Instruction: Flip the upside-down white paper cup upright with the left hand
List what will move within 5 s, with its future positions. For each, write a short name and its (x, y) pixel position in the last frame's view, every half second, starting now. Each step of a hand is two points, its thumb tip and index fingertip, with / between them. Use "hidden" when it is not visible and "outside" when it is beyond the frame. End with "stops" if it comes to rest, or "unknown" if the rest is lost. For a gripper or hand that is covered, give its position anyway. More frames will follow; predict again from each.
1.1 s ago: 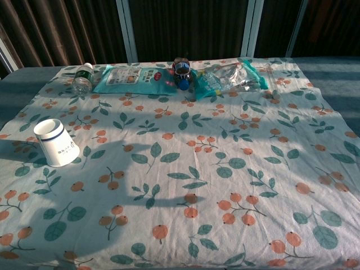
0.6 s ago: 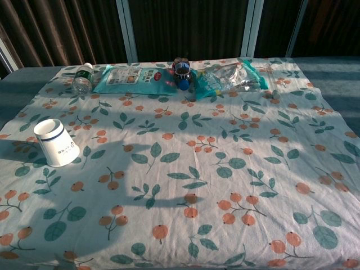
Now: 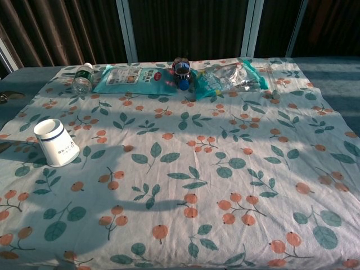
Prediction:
white paper cup: (57, 143) (57, 143) (59, 142) (59, 143) (58, 143) (61, 130) (63, 136) (58, 147) (50, 147) stops
left robot hand: (12, 144)/(25, 96) (42, 143)/(51, 101) (53, 145)/(57, 104) (57, 146)/(63, 109) (57, 141)/(64, 114) (56, 126)/(57, 101) (56, 132)/(52, 107) (55, 147)/(50, 114) (49, 155)/(48, 113) (51, 162)/(60, 120) (64, 162)/(76, 130)

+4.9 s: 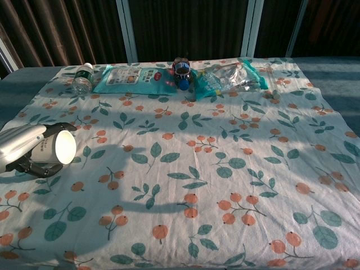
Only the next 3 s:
white paper cup: (50, 148) (49, 145) (71, 129) (71, 143) (66, 144) (63, 144) (62, 145)
left robot hand: (62, 165)/(76, 129) (68, 149)/(74, 130) (77, 129)/(74, 89) (78, 149)/(75, 108) (71, 157)/(74, 112) (46, 142)/(55, 93) outside

